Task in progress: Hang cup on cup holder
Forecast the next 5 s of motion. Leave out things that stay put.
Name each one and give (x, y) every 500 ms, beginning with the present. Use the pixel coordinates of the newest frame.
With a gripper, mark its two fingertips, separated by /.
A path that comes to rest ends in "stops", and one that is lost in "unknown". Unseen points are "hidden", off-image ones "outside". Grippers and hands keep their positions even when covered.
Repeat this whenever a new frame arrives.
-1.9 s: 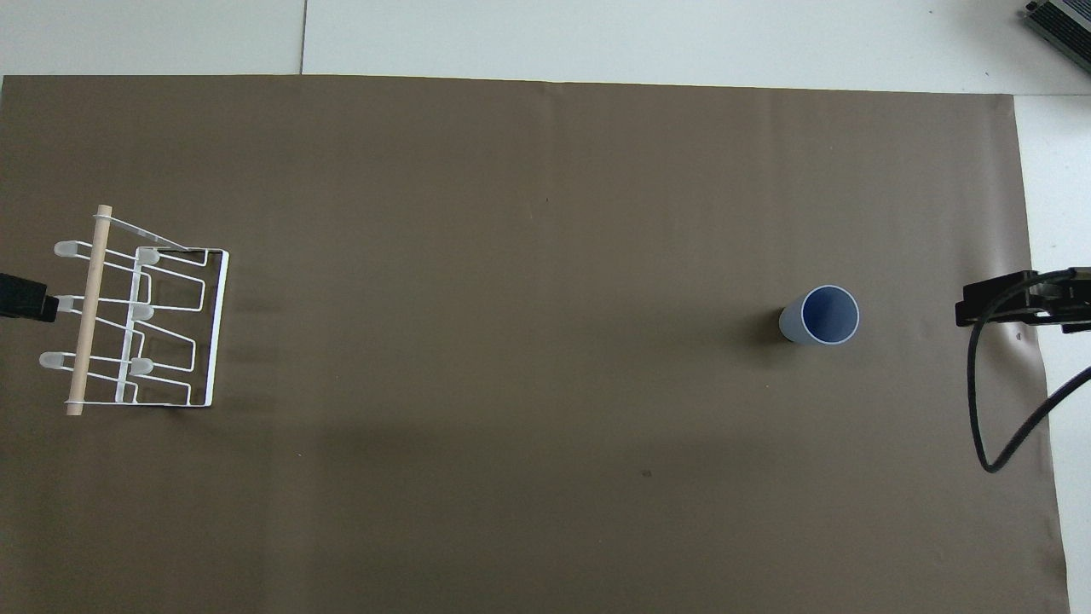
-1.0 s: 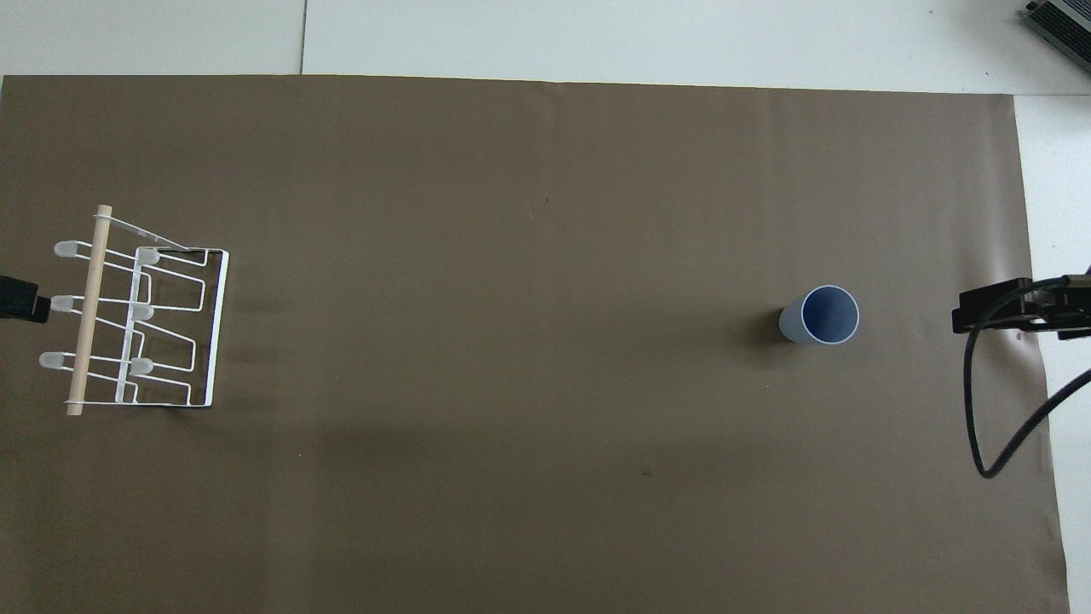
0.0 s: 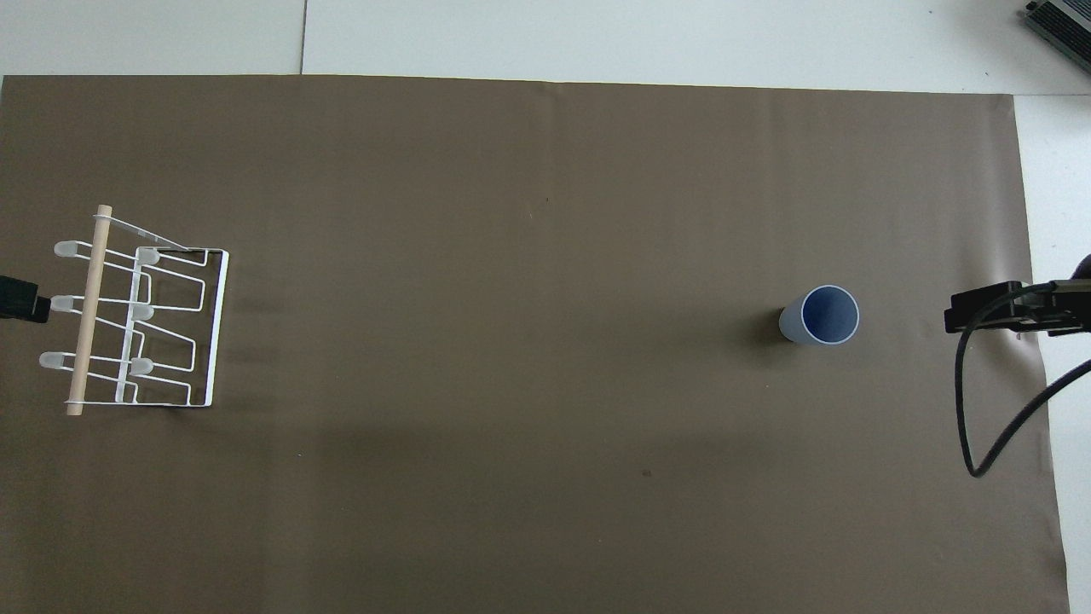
light blue cup: (820, 316) (820, 316) (820, 316) (820, 316) (820, 316) (820, 316) (817, 316) (809, 297) (765, 289) (694, 272) (597, 277)
robot's left gripper: (34, 308)/outside (34, 308)/outside (34, 308)/outside (28, 308)/outside (17, 310)/outside (21, 311)/outside (29, 314)/outside (41, 315)/outside (64, 312)/outside (97, 308)/(14, 305) (177, 306)/(91, 315)
robot's right gripper: (1049, 325)/(953, 321) (1016, 307)/(930, 308) (924, 306)/(854, 316) (885, 294)/(823, 307) (889, 300)/(830, 316) (869, 304)/(831, 316) (844, 307)/(841, 308) (840, 288)/(837, 289) (797, 287)/(795, 287) (730, 268)/(729, 267) (627, 297)/(626, 296)

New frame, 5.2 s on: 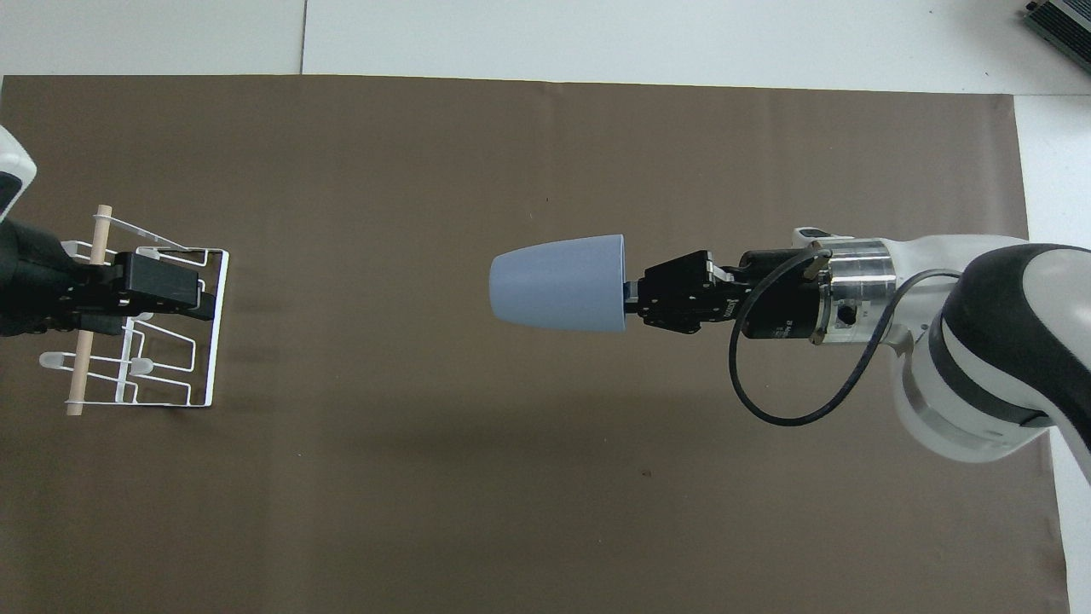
light blue cup: (561, 283) (507, 285) (490, 287) (491, 287) (491, 287) (491, 287) (493, 285) (499, 280) (503, 276) (501, 278) (480, 285)
robot's left gripper: (204, 306)/(117, 320) (282, 273)/(200, 323) (323, 250)/(260, 328) (369, 228)/(333, 327) (419, 229)/(402, 337) (449, 229)/(441, 331) (474, 217)/(478, 322) (481, 218)/(486, 320) (490, 232)/(493, 313) (490, 234)/(493, 315) (474, 242)/(477, 320)
robot's right gripper: (592, 300)/(592, 298) (532, 304)/(532, 302) (525, 305)/(524, 303) (525, 306)/(525, 304) (525, 307)/(525, 305) (525, 307)/(525, 305) (528, 303)/(528, 301) (530, 302)/(530, 300) (534, 297)/(534, 295) (533, 303)/(532, 295) (558, 318)/(559, 273)

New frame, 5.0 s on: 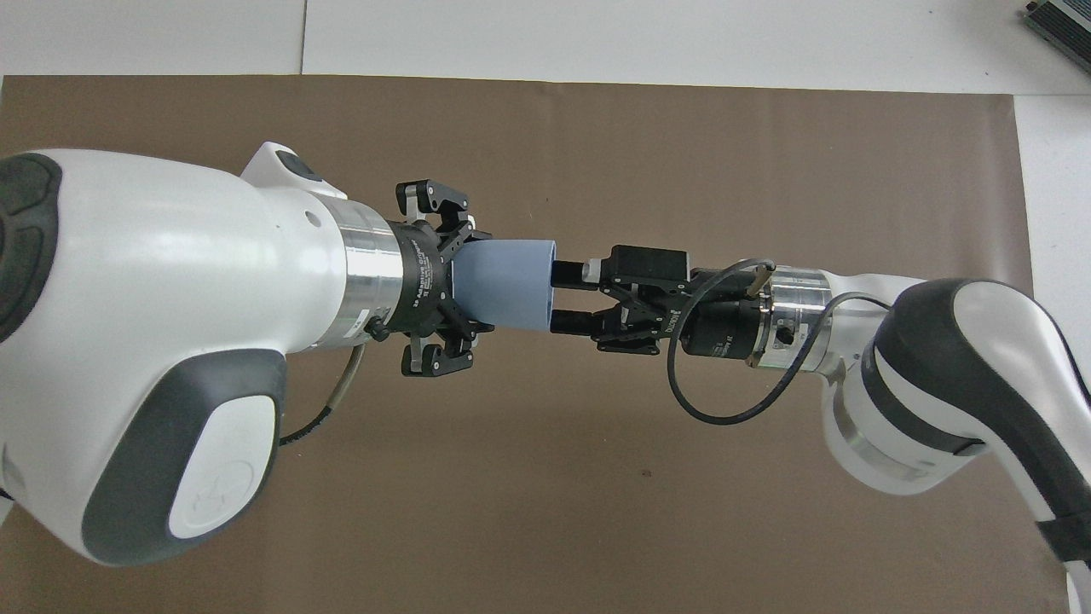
light blue cup: (488, 283) (413, 299) (334, 336) (244, 342) (210, 306) (179, 278) (154, 253) (130, 233) (134, 234) (146, 244) (152, 250)
robot's left gripper: (478, 241)/(481, 319) (404, 259)/(402, 331) (326, 297)/(308, 360) (236, 302)/(203, 357) (202, 263)/(159, 313) (174, 233)/(121, 275) (150, 206)/(92, 241) (126, 182)/(67, 212) (136, 185)/(77, 213) (150, 197)/(93, 224) (157, 207)/(101, 233)
robot's right gripper: (551, 318)/(552, 275) (636, 317)/(621, 284) (748, 312)/(701, 295) (849, 294)/(779, 297) (958, 296)/(874, 296) (1018, 287)/(927, 284) stops

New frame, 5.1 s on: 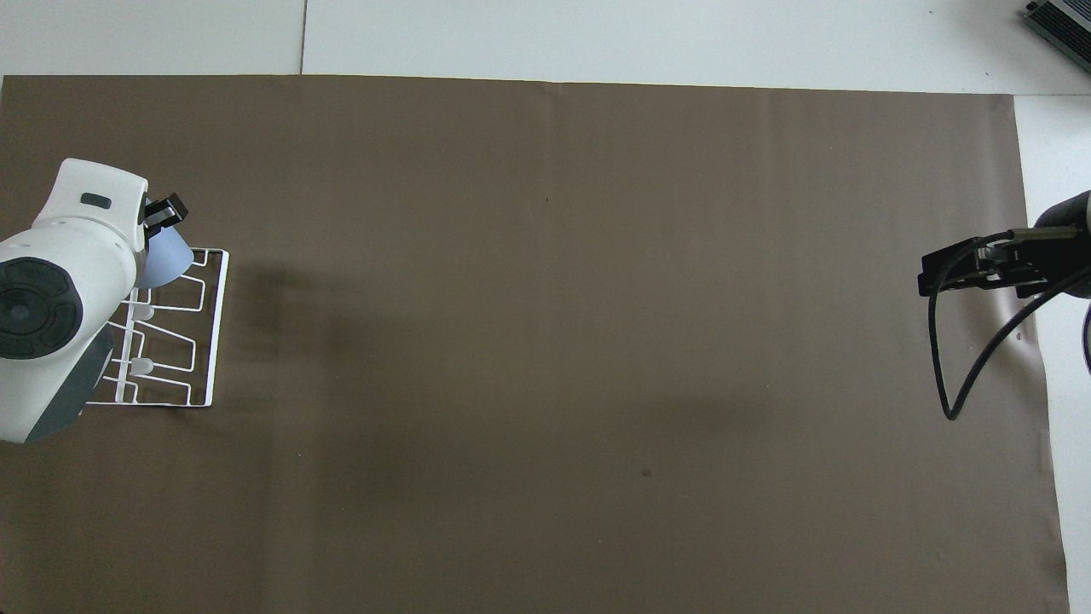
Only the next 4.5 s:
light blue cup: (153, 251) (162, 260) (172, 266) stops
robot's left gripper: (157, 207)/(101, 233) (164, 207)/(89, 235) (160, 215)/(84, 242) (175, 237)/(99, 279) (192, 276)/(109, 322) (203, 317)/(112, 340) (179, 329)/(86, 334) (137, 320)/(38, 324) (126, 304)/(27, 307) (105, 298)/(9, 297)
robot's right gripper: (1018, 287)/(926, 285) (1018, 287)/(926, 285) (1019, 287)/(926, 285) (1022, 286)/(929, 284) (1082, 309)/(982, 303) (1073, 318)/(974, 313) (1088, 328)/(989, 320) outside/(993, 305) (1089, 317)/(989, 311) (1088, 319)/(987, 313)

